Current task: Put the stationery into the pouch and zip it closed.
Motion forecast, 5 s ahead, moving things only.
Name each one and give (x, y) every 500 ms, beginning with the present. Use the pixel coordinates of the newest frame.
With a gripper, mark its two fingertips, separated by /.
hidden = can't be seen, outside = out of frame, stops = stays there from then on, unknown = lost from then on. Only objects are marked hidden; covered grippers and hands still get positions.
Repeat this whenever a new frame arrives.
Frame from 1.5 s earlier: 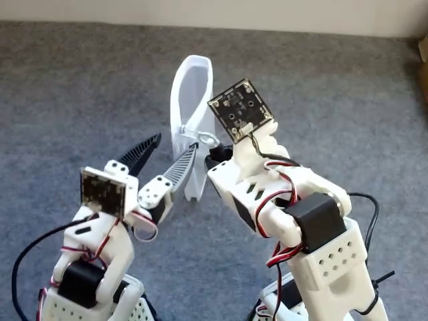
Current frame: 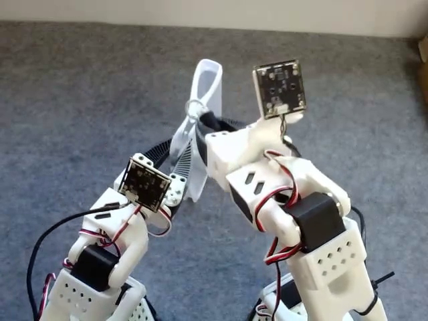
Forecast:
translucent white zipper pouch: (198, 130) (198, 129) (201, 129) (203, 128) (203, 127) (203, 127) (203, 127) (240, 150) (270, 184) (275, 191) (275, 191)
left gripper: (182, 136)/(191, 140) (182, 135)/(191, 139) (185, 136)/(194, 141) (186, 135)/(194, 139) (183, 134)/(192, 137) (183, 133)/(191, 137) (183, 133)/(191, 137) (172, 149)/(197, 157) (161, 153)/(193, 162) (158, 154)/(190, 164) (150, 162)/(180, 171)
right gripper: (199, 120)/(209, 118) (203, 105)/(212, 104) (216, 88)/(225, 87) (223, 70)/(232, 68) (227, 57)/(234, 56) (230, 52)/(237, 51) (233, 51)/(241, 50) (272, 81)/(280, 80) (287, 119)/(301, 120) (295, 143)/(324, 148) (290, 171)/(322, 174)

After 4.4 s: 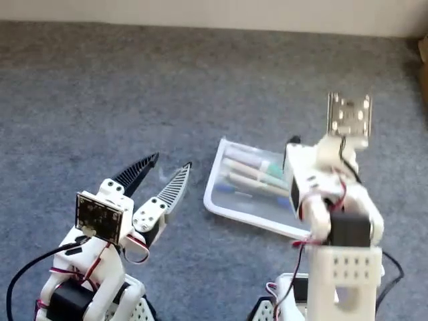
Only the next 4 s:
left gripper: (158, 152)/(191, 162) (155, 162)/(186, 172) (132, 162)/(158, 167) (132, 177)/(147, 178) (137, 191)/(145, 191) (141, 197)/(147, 198) (141, 200)/(147, 201) (141, 205)/(146, 205) (140, 209)/(146, 210)
right gripper: (296, 136)/(324, 142) (291, 169)/(323, 173) (287, 179)/(316, 182) (281, 195)/(301, 195) (277, 204)/(293, 203) (277, 213)/(288, 212) (278, 218)/(285, 218) (278, 220)/(285, 220) (278, 221)/(285, 221)

